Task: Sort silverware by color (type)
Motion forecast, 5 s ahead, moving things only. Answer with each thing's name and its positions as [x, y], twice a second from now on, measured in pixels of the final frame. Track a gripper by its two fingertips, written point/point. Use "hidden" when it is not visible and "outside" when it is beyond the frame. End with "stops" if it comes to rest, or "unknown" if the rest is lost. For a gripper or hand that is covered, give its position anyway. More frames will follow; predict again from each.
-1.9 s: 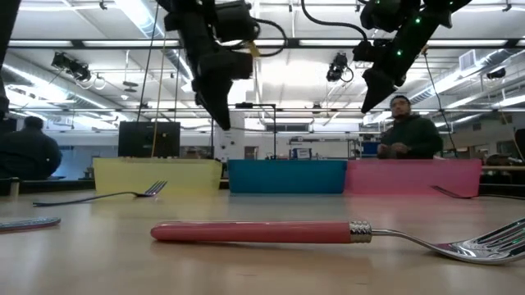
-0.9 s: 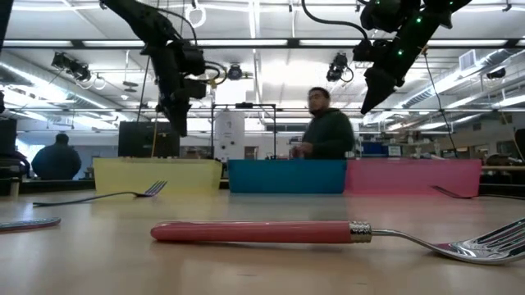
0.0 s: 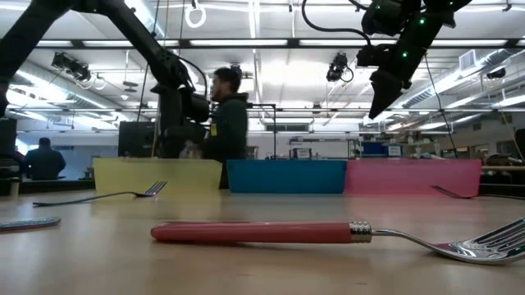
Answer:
robot's left gripper: [170, 178]/[170, 178] [171, 180]/[171, 180] [171, 178]/[173, 177] [190, 158]/[192, 156] [215, 144]/[213, 139] [260, 121]/[256, 113] [316, 91]/[312, 77] [351, 128]/[352, 114] [364, 139]/[368, 121] [353, 196]/[361, 186] [358, 217]/[371, 208]

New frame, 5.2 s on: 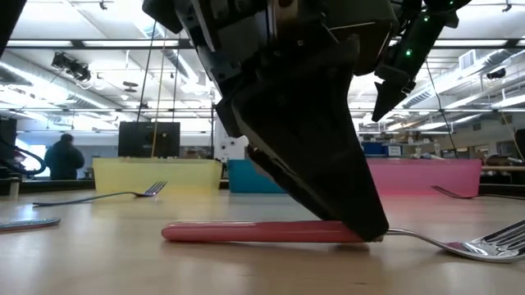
pink-handled fork: [350, 234] [351, 224] [336, 217] [318, 210] [299, 203] [281, 196] [282, 195] [283, 194] [268, 174] [256, 153] [258, 141]
robot's left gripper: [352, 228]/[366, 222] [322, 243]/[330, 243] [320, 237]/[322, 237] [308, 185]/[308, 185] [281, 186]/[281, 186] [274, 187]/[272, 186] [274, 196]/[271, 195] [276, 202]/[276, 202] [266, 179]/[266, 178] [253, 147]/[252, 147] [250, 136]/[250, 136]
robot's right gripper: [374, 120]/[376, 120] [374, 120]/[376, 120] [373, 120]/[374, 119] [376, 121]/[378, 121] [379, 122]/[380, 122] [380, 123]/[382, 123] [382, 123]/[384, 123] stops

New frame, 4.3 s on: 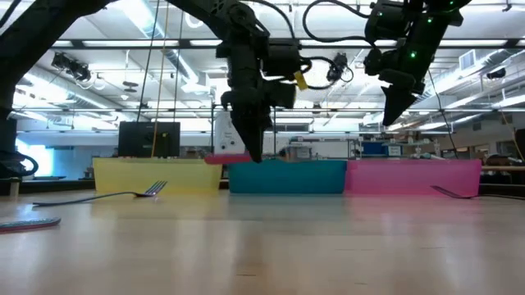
pink-handled fork: [256, 158] [257, 146] [259, 134] hidden hidden hidden hidden hidden hidden hidden hidden
robot's left gripper: [258, 159]/[258, 158] [248, 137]/[247, 137] [254, 134]/[253, 134] [275, 125]/[275, 125] [277, 152]/[276, 152] [279, 165]/[278, 166] [276, 168]/[275, 169] [279, 145]/[278, 146] [283, 144]/[281, 145] [281, 146]/[279, 147] [275, 148]/[274, 149]
robot's right gripper: [385, 125]/[387, 125] [385, 125]/[387, 124] [386, 124]/[388, 123] [381, 122]/[383, 121] [378, 122]/[382, 121] [377, 122]/[380, 122] [378, 122]/[381, 122] [416, 130]/[420, 131] [474, 114]/[478, 118] outside outside

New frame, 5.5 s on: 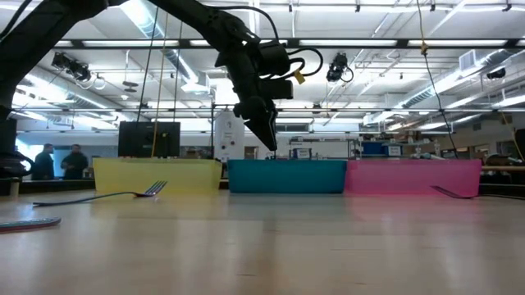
silver spoon: hidden hidden hidden hidden [509, 125] [479, 128] [429, 134] [390, 139] hidden hidden hidden
robot's left gripper: [275, 149]/[273, 149] [275, 149]/[273, 149] [275, 149]/[273, 149] [275, 149]/[273, 149] [265, 152]/[263, 153] [265, 152]/[263, 152] [266, 152]/[263, 152] [235, 157]/[233, 155] [215, 156]/[212, 154] [204, 154]/[202, 152] [186, 147]/[185, 143]
robot's right gripper: outside outside outside outside outside [467, 122]/[468, 122] [398, 121]/[398, 120] [388, 148]/[389, 148] [388, 174]/[389, 174] [388, 180]/[390, 177] [380, 164]/[382, 161]

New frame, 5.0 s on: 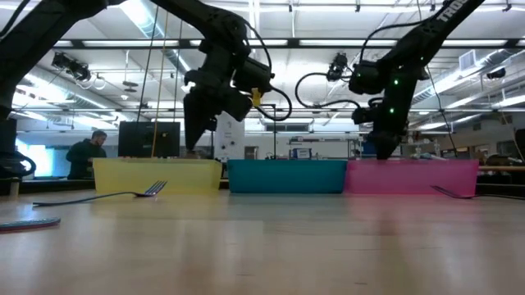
silver knife: [26, 225] [26, 225] [26, 225] [26, 225] [26, 225] [26, 225] [24, 224] [48, 195] [66, 161] [107, 139] [123, 143]
robot's left gripper: [186, 147]/[185, 143] [150, 127]/[146, 121] [83, 139]/[81, 135] [9, 131]/[8, 121] outside outside outside outside [55, 153]/[55, 153] [127, 137]/[127, 137] [146, 144]/[145, 144]
robot's right gripper: [380, 164]/[382, 161] [369, 142]/[372, 140] [365, 139]/[367, 138] [364, 139]/[366, 137] [367, 141]/[369, 139] [368, 142]/[370, 140] [367, 142]/[369, 140] [367, 142]/[369, 140] [370, 145]/[372, 144] [380, 157]/[382, 155] [381, 156]/[383, 153]

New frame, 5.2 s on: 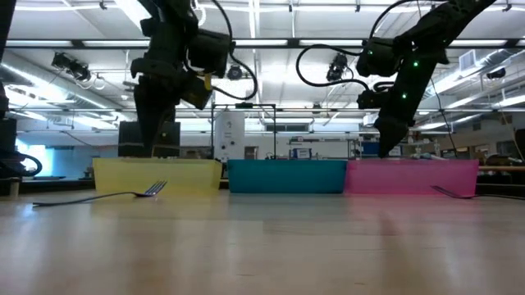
silver knife: [130, 144] [151, 143] [167, 143] hidden hidden hidden hidden hidden hidden hidden hidden
silver fork: [482, 195] [482, 195] [482, 195] [482, 195] [482, 195] [482, 195] [482, 195] [482, 195] [480, 195] [477, 195] [414, 141]
robot's left gripper: [148, 146]/[148, 146] [171, 130]/[171, 130] [173, 151]/[174, 151] [176, 170]/[176, 170] [177, 176]/[177, 176] [185, 172]/[185, 172] [202, 170]/[200, 170] [207, 170]/[205, 170] [209, 170]/[207, 169] stops
robot's right gripper: [381, 156]/[383, 153] [373, 150]/[375, 148] [374, 151]/[377, 149] [373, 151]/[378, 150] [371, 151]/[376, 150] [388, 144]/[391, 142] [459, 156]/[466, 155] [498, 191]/[506, 188] [490, 201]/[497, 199] [486, 199]/[487, 199] [420, 144]/[420, 144]

